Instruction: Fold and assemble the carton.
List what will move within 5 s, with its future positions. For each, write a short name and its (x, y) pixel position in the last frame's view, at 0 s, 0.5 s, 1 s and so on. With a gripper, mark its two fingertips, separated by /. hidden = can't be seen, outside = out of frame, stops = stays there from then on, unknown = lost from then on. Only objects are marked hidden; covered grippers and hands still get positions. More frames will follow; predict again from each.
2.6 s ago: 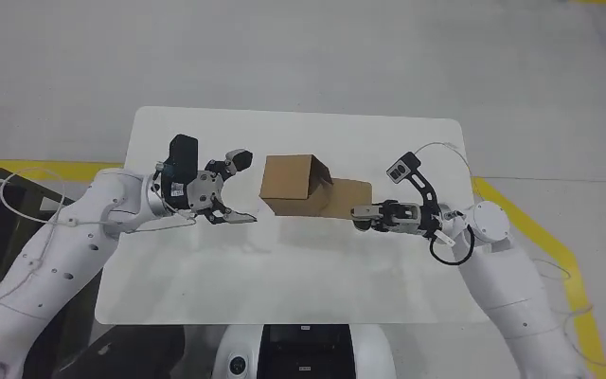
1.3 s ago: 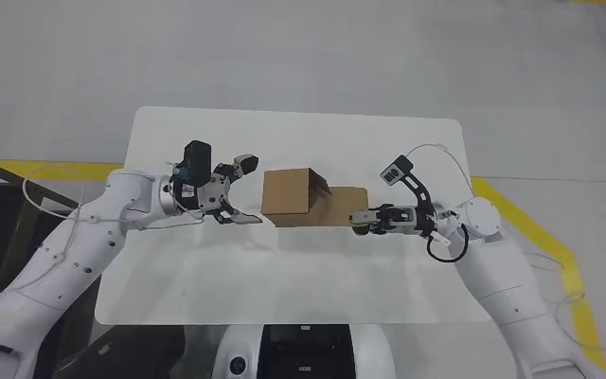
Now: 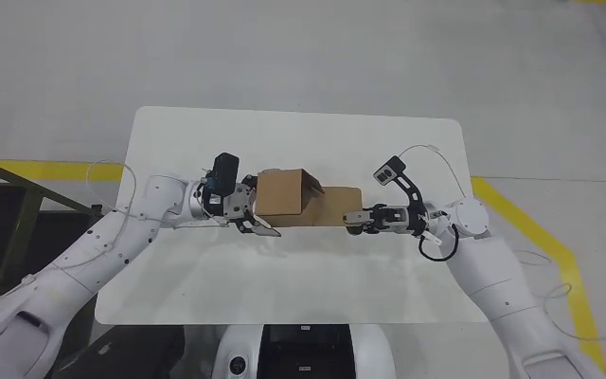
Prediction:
robot's left gripper: (285, 173)/(278, 239) (284, 174)/(278, 238) (286, 181)/(282, 232) (284, 181)/(279, 232) (284, 187)/(280, 226) (282, 179)/(278, 220) (280, 174)/(277, 216) (285, 187)/(282, 226) (285, 186)/(282, 225) (283, 188)/(280, 226) (282, 184)/(278, 230)
robot's right gripper: (343, 219)/(343, 219) (341, 218)/(340, 218) (340, 219)/(340, 219) (358, 208)/(338, 222) (365, 206)/(337, 223) (381, 183)/(351, 206) (345, 205)/(335, 218) (343, 206)/(331, 218) (353, 201)/(337, 213) (347, 202)/(337, 213) (337, 211)/(337, 211)

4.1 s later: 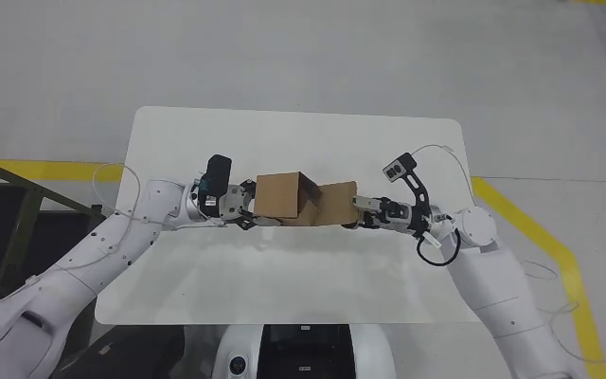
brown cardboard carton: (299, 201) (298, 203) (296, 206) (294, 208) (295, 208) (298, 209) (297, 206) (296, 200) (296, 210) stops
robot's left gripper: (284, 186)/(281, 224) (283, 189)/(280, 227) (282, 180)/(276, 236) (281, 175)/(272, 242) (280, 180)/(272, 240) (283, 186)/(277, 234) (282, 188)/(277, 229) (280, 182)/(276, 224) (283, 192)/(278, 234) (285, 195)/(281, 232) (287, 198)/(282, 234)
robot's right gripper: (357, 201)/(339, 213) (341, 202)/(336, 209) (337, 210)/(337, 210) (335, 213)/(335, 213) (334, 213)/(334, 213) (334, 212)/(334, 212) (334, 209)/(332, 213) (378, 181)/(359, 204) (337, 196)/(331, 212) (328, 199)/(326, 214) (329, 198)/(327, 211)

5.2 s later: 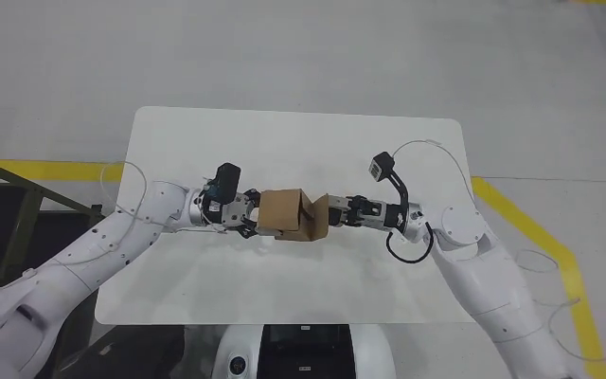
robot's right gripper: (325, 199)/(325, 211) (328, 207)/(327, 215) (322, 213)/(322, 219) (324, 214)/(323, 216) (321, 214)/(321, 217) stops

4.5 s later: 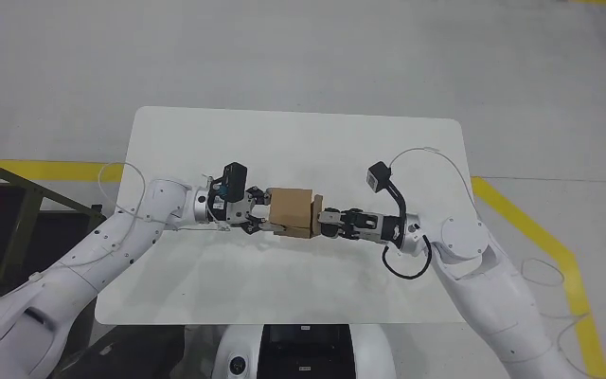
robot's left gripper: (287, 195)/(285, 230) (287, 195)/(284, 230) (287, 195)/(285, 230) (288, 196)/(285, 231) (288, 199)/(285, 234) (286, 196)/(285, 230) (281, 200)/(280, 230) (281, 188)/(282, 229) (272, 176)/(276, 231) (210, 134)/(226, 188) (173, 118)/(197, 169)
robot's right gripper: (318, 216)/(319, 220) (319, 214)/(320, 217) (315, 215)/(316, 217) (311, 214)/(312, 216) (308, 212)/(309, 214) (313, 206)/(315, 213) (344, 194)/(342, 202) (350, 198)/(347, 205) (350, 198)/(348, 206) (372, 189)/(376, 190) (393, 174)/(415, 162)

